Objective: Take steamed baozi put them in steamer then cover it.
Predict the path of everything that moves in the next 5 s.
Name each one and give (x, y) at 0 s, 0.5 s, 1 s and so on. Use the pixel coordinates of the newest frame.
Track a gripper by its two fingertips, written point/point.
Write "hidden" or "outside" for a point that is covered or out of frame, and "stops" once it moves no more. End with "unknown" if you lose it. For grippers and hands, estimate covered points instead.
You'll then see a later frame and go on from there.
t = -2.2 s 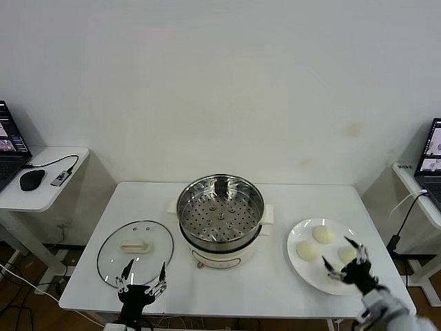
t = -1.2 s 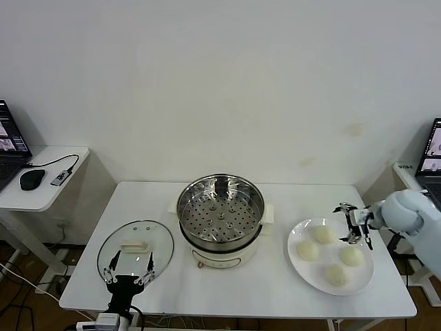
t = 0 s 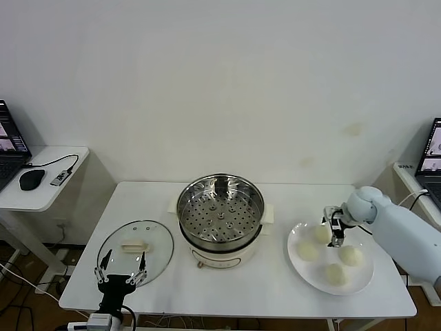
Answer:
white baozi: (323, 234) (323, 234) (326, 220) (302, 192) (259, 177) (223, 188) (217, 197) stops
robot's right gripper: (323, 226)/(327, 246) (323, 228)/(326, 242) (325, 210)/(329, 225) (290, 169)/(295, 185) (233, 174)/(243, 187) (212, 188)/(226, 196) (209, 195)/(225, 200) (208, 184)/(230, 195) (259, 169)/(274, 192) (307, 210)/(317, 236) (317, 233)/(325, 259)

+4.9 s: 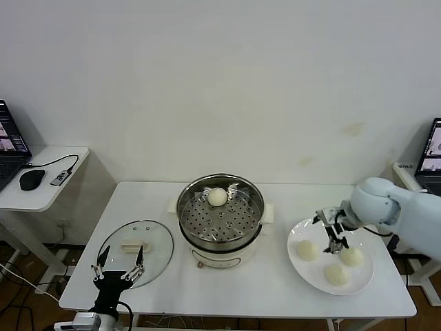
white baozi: (308, 250) (308, 250) (308, 250) (308, 247) (309, 231) (295, 205) (252, 184) (210, 201) (198, 213) stops
robot's left gripper: (111, 245)/(143, 246) (106, 246)/(139, 246) (105, 245)/(137, 246) (104, 246)/(137, 246) (104, 245)/(137, 245) (109, 242)/(141, 243) (106, 242)/(138, 242) (104, 242)/(136, 241) (104, 242)/(136, 241) (102, 240)/(135, 240) (108, 240)/(140, 241)
robot's right gripper: (316, 230)/(324, 257) (316, 240)/(323, 265) (308, 239)/(314, 263) (307, 242)/(311, 260) (310, 232)/(313, 248) (291, 184)/(293, 201) (238, 180)/(239, 197) (207, 201)/(208, 218) (196, 206)/(198, 225) (213, 189)/(218, 214) (278, 191)/(287, 217)

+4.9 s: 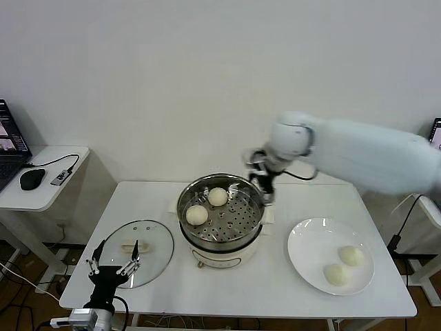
white baozi: (336, 274) (336, 274) (336, 274) (336, 274) (337, 273) (333, 257) (310, 214) (263, 198) (228, 214) (219, 227) (218, 230)
robot's right gripper: (264, 187)/(273, 212) (318, 222)/(328, 249) (337, 252)/(348, 280) (334, 260)/(343, 287) (334, 265)/(340, 285) (331, 252)/(336, 268) (306, 196)/(310, 212) (249, 189)/(257, 205) (216, 214)/(229, 225) (210, 227)/(226, 234) (208, 219)/(233, 228)

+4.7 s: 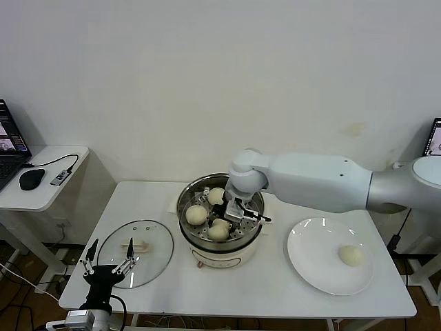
white baozi: (351, 256) (351, 256) (351, 256) (351, 256) (351, 256) (351, 252) (350, 241) (330, 225) (282, 200) (250, 190) (244, 201)
robot's left gripper: (99, 238)/(133, 237) (97, 237)/(131, 236) (103, 236)/(137, 236) (106, 237)/(139, 238) (103, 238)/(136, 239) (100, 238)/(134, 238) (101, 238)/(135, 238) (108, 237)/(141, 238) (110, 238)/(142, 238) (105, 237)/(138, 238) (103, 237)/(136, 237)
robot's right gripper: (208, 229)/(228, 236) (218, 201)/(242, 215) (286, 184)/(297, 209) (338, 222)/(346, 248) (356, 240)/(363, 265) (349, 245)/(354, 268) (348, 244)/(351, 261) (335, 203)/(337, 220) (279, 179)/(280, 196) (242, 188)/(242, 205) (239, 202)/(240, 218)

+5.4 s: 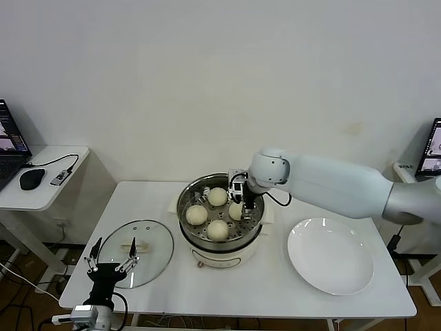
glass lid with cream handle: (135, 254) (135, 254) (135, 254) (135, 254) (135, 254) (135, 254) (135, 254) (135, 252) (134, 250) (119, 241) (122, 225)
robot's left gripper: (103, 237)/(136, 237) (104, 235)/(137, 236) (108, 243)/(140, 243) (98, 248)/(125, 259) (113, 245)/(124, 262) (121, 232)/(127, 248) (131, 226)/(135, 242) (133, 224)/(136, 235) (137, 229)/(137, 231) (121, 219)/(122, 221) (105, 197)/(106, 198)
robot's right gripper: (239, 195)/(240, 219) (242, 182)/(237, 208) (275, 170)/(257, 192) (350, 215)/(322, 224) (394, 243)/(361, 244) (403, 259)/(369, 257) (408, 267)/(374, 264) (407, 269)/(373, 266) (403, 270)/(369, 267) (394, 266)/(361, 265) (376, 261)/(344, 262)

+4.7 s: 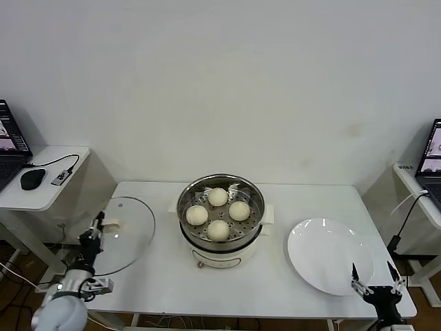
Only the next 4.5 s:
glass lid with cream handle: (110, 236) (130, 218) (179, 207) (199, 206) (218, 205) stops
robot's left gripper: (108, 212)/(109, 214) (122, 191)/(123, 193) (175, 181)/(176, 183) (207, 176)/(207, 178) (218, 180)/(218, 182) (221, 181)/(221, 183) (222, 182)/(222, 185) (218, 178)/(220, 192) (204, 197)/(219, 219) (141, 241)/(173, 250)
robot's right gripper: (387, 263)/(355, 264) (368, 260)/(337, 262) (354, 261)/(324, 264) (351, 263)/(321, 266) (349, 264)/(319, 268) (348, 265)/(319, 269) (347, 266)/(318, 270) (346, 267)/(316, 271) (341, 267)/(312, 272) (328, 267)/(299, 274)

